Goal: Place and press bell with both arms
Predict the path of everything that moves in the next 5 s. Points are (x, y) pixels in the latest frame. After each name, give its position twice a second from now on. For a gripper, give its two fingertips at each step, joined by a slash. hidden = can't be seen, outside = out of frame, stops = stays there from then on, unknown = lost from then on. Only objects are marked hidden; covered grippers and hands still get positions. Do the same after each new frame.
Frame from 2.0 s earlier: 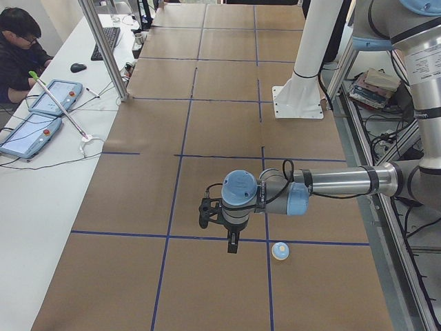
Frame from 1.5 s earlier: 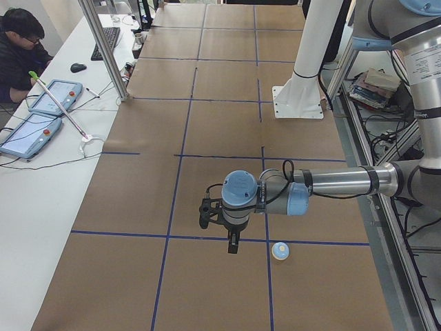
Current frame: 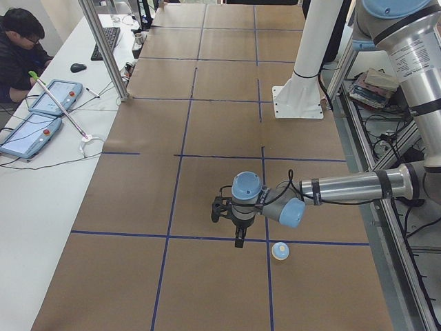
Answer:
small blue bell: (280, 251) (280, 251) (280, 251) (280, 251) (270, 239) (261, 228) (247, 207) (222, 166) (198, 126) (197, 115) (196, 103)
robot's left gripper: (239, 244)/(242, 222) (258, 252)/(261, 230) (272, 259)/(275, 238) (276, 262)/(280, 241) (277, 261)/(280, 243) (269, 245)/(273, 231) (244, 218)/(248, 204) (215, 177)/(219, 165) (195, 133)/(199, 123) (188, 109)/(190, 101) (191, 102)/(192, 95)

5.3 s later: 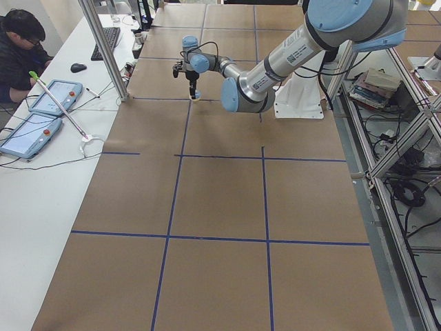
robot's left gripper: (194, 100)/(195, 93) (194, 100)/(195, 93) (193, 100)/(194, 91) (187, 99)/(188, 89) (185, 116)/(189, 104) (180, 144)/(186, 130) (176, 193)/(184, 174) (197, 228)/(202, 204) (206, 232)/(210, 208) stops
robot's right gripper: (224, 8)/(223, 4) (224, 8)/(223, 4) (224, 8)/(223, 4) (224, 8)/(223, 4) (224, 8)/(222, 4) (222, 10)/(220, 5) (216, 17)/(214, 12) (209, 38)/(209, 33) (204, 69)/(206, 62) (196, 88)/(198, 80) (193, 91)/(194, 89)

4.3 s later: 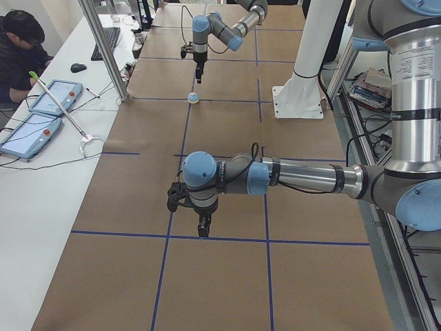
robot's left gripper: (206, 232)/(210, 207) (206, 232)/(210, 207) (206, 232)/(210, 207) (206, 232)/(210, 207) (206, 232)/(210, 208) (207, 233)/(210, 208) (207, 234)/(210, 209) (207, 235)/(210, 210) (208, 237)/(211, 212) (214, 243)/(217, 218) (220, 247)/(222, 221)
robot's right gripper: (198, 84)/(201, 75) (193, 92)/(195, 87) (192, 92)/(192, 92) (191, 93)/(191, 93) (192, 95)/(192, 95) (192, 95)/(192, 95) (186, 89)/(186, 89) (179, 74)/(181, 70) (182, 48)/(182, 42) (198, 27)/(196, 22) (215, 13)/(214, 8)

